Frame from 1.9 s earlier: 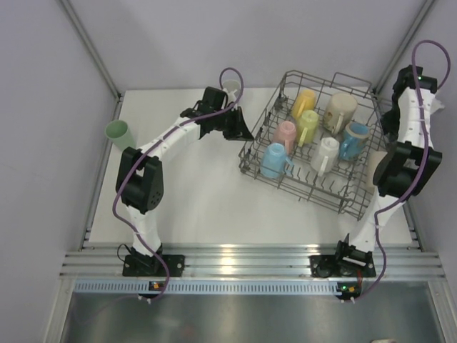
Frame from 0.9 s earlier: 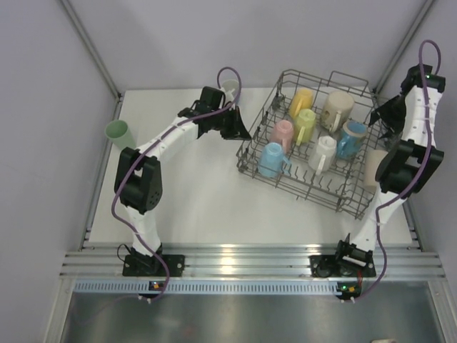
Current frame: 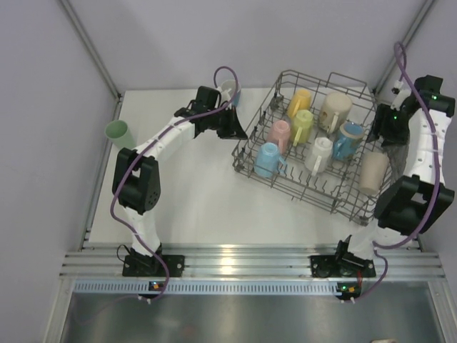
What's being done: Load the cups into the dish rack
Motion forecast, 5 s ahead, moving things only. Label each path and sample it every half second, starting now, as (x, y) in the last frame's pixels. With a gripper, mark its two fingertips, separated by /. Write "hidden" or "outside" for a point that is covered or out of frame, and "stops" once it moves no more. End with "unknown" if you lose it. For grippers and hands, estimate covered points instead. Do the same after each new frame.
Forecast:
beige cup: (373, 173) (373, 173) (373, 173) (373, 173) (372, 175) (374, 175) (377, 171) (380, 163) (381, 164) (384, 156) (381, 148)
robot's right gripper: (367, 141)/(380, 144) (361, 141)/(372, 138) (370, 153)/(381, 149) (367, 156)/(377, 151) (367, 159)/(372, 156) (365, 157)/(365, 157) (376, 146)/(376, 146) (378, 150)/(381, 149) (374, 158)/(374, 158) (380, 145)/(380, 145) (384, 135)/(385, 135)

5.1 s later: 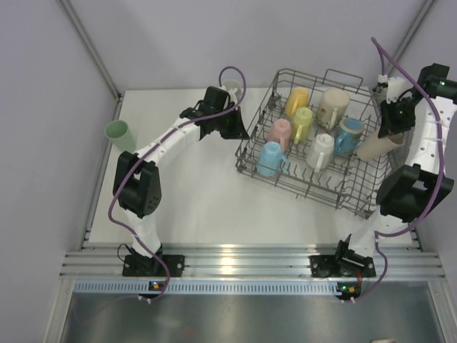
beige cup: (380, 146) (391, 103) (371, 73) (325, 77) (302, 94) (296, 98) (285, 104) (282, 110) (264, 125) (261, 151) (260, 166)
robot's left gripper: (248, 137)/(248, 137) (247, 137)/(247, 137) (240, 114)/(255, 115) (248, 85)/(262, 82) (278, 95)/(287, 92) (276, 102)/(285, 97) (287, 106)/(295, 103) (281, 112)/(293, 114) (259, 119)/(273, 130) (265, 150)/(268, 167) (265, 165)/(264, 182)
robot's right gripper: (380, 135)/(380, 135) (391, 102)/(392, 102) (368, 75)/(368, 75) (331, 92)/(331, 92) (306, 114)/(306, 114) (304, 117)/(304, 117) (289, 127)/(289, 127) (276, 146)/(284, 133) (272, 172)/(280, 163) (288, 141)/(301, 123) (262, 146)/(268, 129)

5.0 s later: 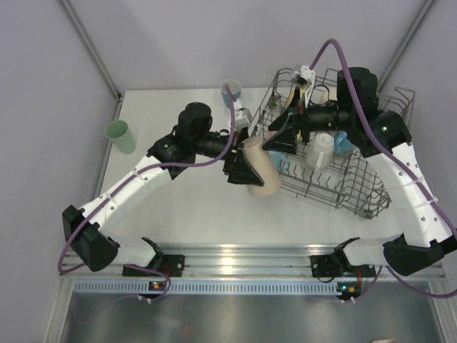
beige cup: (260, 166) (258, 170) (257, 175) (261, 170) (275, 150) (306, 129) (358, 116) (383, 124) (381, 135) (381, 140) (380, 141)
robot's left gripper: (265, 165)/(264, 182) (263, 170)/(262, 186) (260, 174)/(260, 189) (260, 168)/(263, 185) (253, 146)/(264, 165) (230, 128)/(250, 141) (217, 137)/(239, 142) (216, 141)/(238, 146) stops
robot's right gripper: (262, 146)/(268, 129) (246, 157)/(250, 140) (244, 162)/(247, 151) (252, 156)/(255, 146) (273, 136)/(281, 128) (307, 109)/(325, 106) (365, 88)/(386, 92) (383, 102)/(403, 108) (379, 113)/(397, 119) (380, 118)/(397, 124) (378, 122)/(395, 128)

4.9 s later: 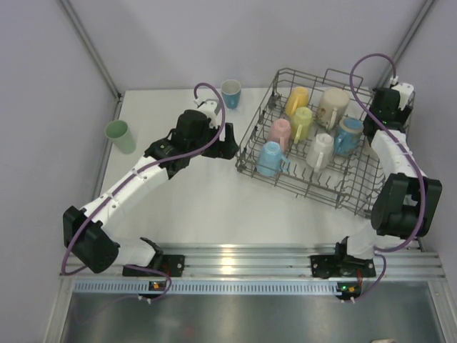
green cup: (121, 136) (121, 136) (121, 136) (121, 136) (121, 136) (121, 137) (125, 138) (129, 140) (143, 119) (198, 103) (227, 100)
robot's left gripper: (215, 144)/(237, 148) (215, 144)/(237, 148) (215, 144)/(237, 147) (213, 142)/(235, 146) (181, 110)/(204, 107) (114, 120)/(134, 112) (121, 136)/(140, 130) (135, 134)/(136, 133) (145, 112)/(145, 112) (192, 101)/(193, 101) (216, 96)/(216, 96)
robot's right gripper: (379, 121)/(395, 127) (378, 122)/(395, 129) (378, 124)/(399, 133) (385, 117)/(404, 126) (331, 94)/(347, 97) (305, 117)/(320, 117) (309, 119)/(325, 117) (308, 119)/(324, 118) (346, 123)/(361, 130) (286, 122)/(300, 120) (255, 126)/(261, 120)

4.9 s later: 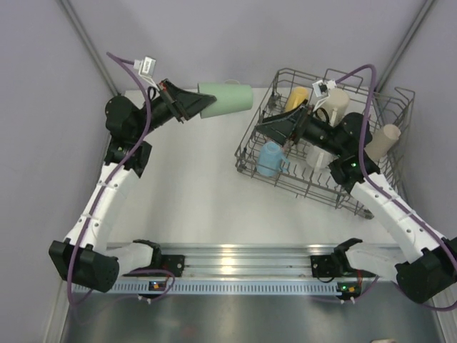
green cup: (226, 100) (236, 102) (239, 108) (241, 112) (242, 113) (245, 115) (254, 118) (292, 111) (331, 104) (368, 139) (372, 152)
robot's left gripper: (214, 96)/(214, 96) (224, 98)/(224, 99) (226, 109)/(226, 109) (226, 112)/(226, 112) (229, 114)/(228, 114) (232, 116)/(231, 116) (235, 119)/(235, 119) (234, 121)/(234, 125) (231, 135)/(239, 136) (227, 147)/(238, 147) (226, 150)/(237, 152)
robot's right gripper: (256, 126)/(263, 120) (253, 125)/(257, 117) (254, 116)/(255, 109) (256, 114)/(255, 109) (258, 115)/(257, 110) (257, 118)/(257, 111) (256, 119)/(256, 113) (269, 119)/(274, 115) (328, 96)/(348, 101) (370, 127)/(390, 136) (367, 141)/(387, 150)

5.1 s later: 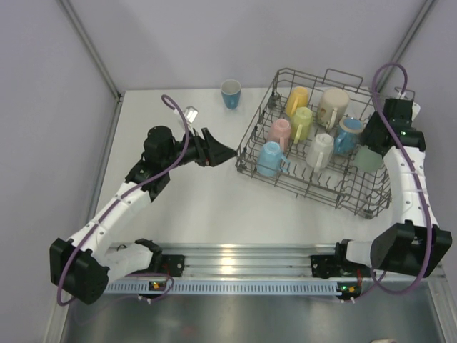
green cup: (371, 154) (374, 164) (374, 162) (374, 162) stops
robot's right gripper: (367, 143)/(387, 152) (369, 153)/(388, 162) (370, 151)/(389, 160) (371, 150)/(390, 159) (371, 151)/(390, 159) (371, 150)/(391, 158) (371, 150)/(391, 158) (368, 152)/(387, 159) (366, 150)/(389, 159) (368, 144)/(394, 154) (374, 142)/(391, 148)

